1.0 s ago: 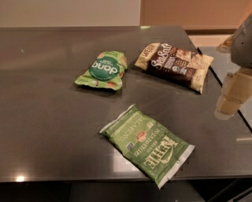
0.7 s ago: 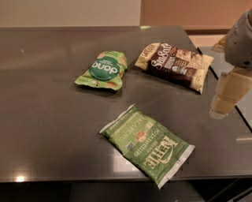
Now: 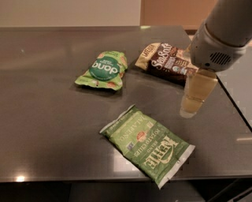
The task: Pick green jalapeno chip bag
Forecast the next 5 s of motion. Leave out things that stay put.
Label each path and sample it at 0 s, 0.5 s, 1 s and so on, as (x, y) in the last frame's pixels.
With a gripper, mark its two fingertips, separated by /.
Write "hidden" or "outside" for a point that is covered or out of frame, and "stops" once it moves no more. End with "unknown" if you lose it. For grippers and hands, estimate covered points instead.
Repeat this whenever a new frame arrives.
green Kettle jalapeno chip bag: (146, 145) (146, 145) (146, 145) (147, 145) (147, 145) (147, 144) (148, 143) (150, 139) (149, 135) (160, 120) (174, 102)
robot gripper: (187, 115)/(184, 54) (169, 124)/(168, 67) (151, 134)/(152, 80) (138, 142)/(141, 91) (135, 146)/(138, 99) (132, 151)/(136, 107) (131, 147)/(133, 117) (132, 141)/(133, 126) (132, 135)/(133, 128) (143, 118)/(144, 112) (156, 98)/(156, 92)

